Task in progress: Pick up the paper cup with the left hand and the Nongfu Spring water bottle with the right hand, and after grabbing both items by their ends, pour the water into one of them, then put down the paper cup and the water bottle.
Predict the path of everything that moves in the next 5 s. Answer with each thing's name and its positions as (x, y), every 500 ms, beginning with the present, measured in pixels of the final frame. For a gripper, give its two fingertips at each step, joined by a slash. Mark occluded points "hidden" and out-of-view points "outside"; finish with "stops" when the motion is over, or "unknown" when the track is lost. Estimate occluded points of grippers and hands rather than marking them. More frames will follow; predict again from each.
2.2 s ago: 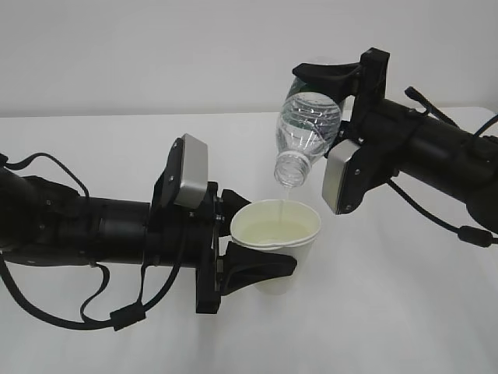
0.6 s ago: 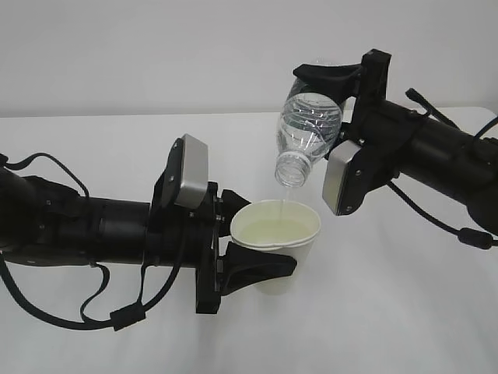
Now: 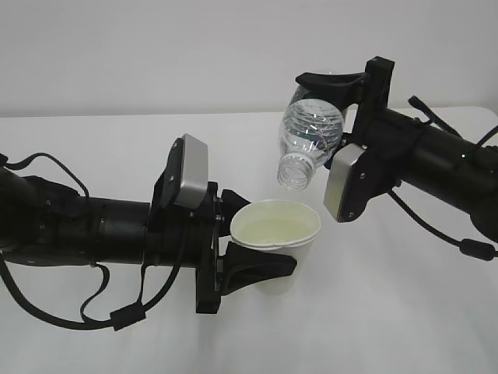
white paper cup: (275, 245) (275, 245) (275, 245) (275, 245) (275, 245) (275, 245) (275, 245) (275, 245) (275, 245) (275, 245) (274, 231)
clear plastic water bottle: (314, 126) (320, 116) (332, 102) (345, 89) (358, 76) (376, 67) (397, 67) (416, 76) (431, 92) (432, 101) (432, 102)
robot's left gripper: (284, 228)/(292, 261) (284, 228)/(292, 261) (284, 228)/(292, 261) (284, 228)/(292, 261) (284, 228)/(292, 261) (284, 228)/(292, 261) (284, 228)/(292, 261) (284, 228)/(292, 261) (284, 228)/(292, 261) (284, 228)/(292, 261) (282, 215)/(292, 245)
robot's right gripper: (297, 119)/(302, 81) (301, 116)/(312, 77) (308, 108)/(325, 69) (315, 100)/(339, 64) (324, 90)/(355, 60) (341, 83)/(375, 61) (362, 86)/(397, 70) (378, 102)/(415, 91) (391, 118)/(428, 111) (393, 128)/(429, 122) (393, 128)/(430, 122)

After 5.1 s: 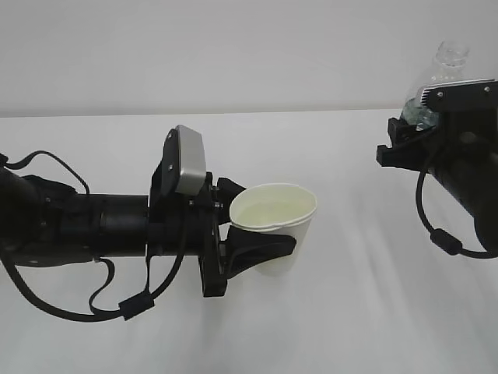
white paper cup: (274, 228) (267, 211) (258, 190) (224, 173) (190, 155) (159, 142) (135, 133) (116, 126) (86, 121) (74, 127) (61, 133)
robot's left gripper: (281, 212)/(291, 242) (271, 195)/(285, 221) (261, 175)/(277, 198) (224, 155)/(242, 173) (186, 140)/(204, 154) (164, 132)/(183, 145) (134, 123)/(154, 134) (113, 117)/(134, 126) (81, 111)/(105, 118) (57, 109)/(82, 114) (46, 111)/(72, 116)

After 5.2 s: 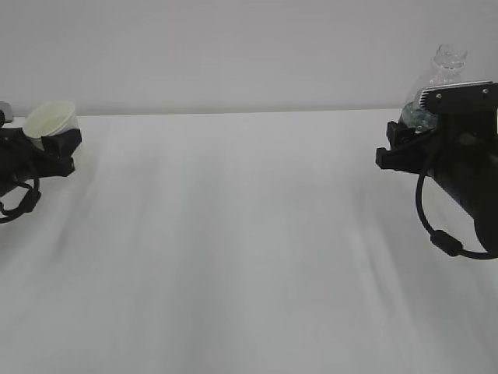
white paper cup: (56, 136) (56, 149) (56, 162) (56, 167) stops
clear plastic water bottle: (430, 105) (430, 106) (430, 107) (430, 108) (430, 108) (430, 112) (432, 123) (433, 135) (424, 144) (415, 153) (412, 161)
robot's left gripper: (52, 129)/(77, 133) (51, 161)/(76, 164) (51, 162)/(76, 164) (44, 166)/(81, 169) (33, 171)/(72, 174) (23, 185)/(62, 189) (53, 191)/(89, 199) (56, 191)/(91, 200) stops
robot's right gripper: (392, 132)/(428, 126) (392, 133)/(428, 127) (391, 134)/(428, 128) (391, 134)/(428, 128) (391, 134)/(428, 128) (392, 134)/(428, 128) (404, 136)/(441, 133) (401, 155)/(437, 152) (392, 168)/(426, 163) (386, 174)/(419, 170) (385, 183)/(418, 179)

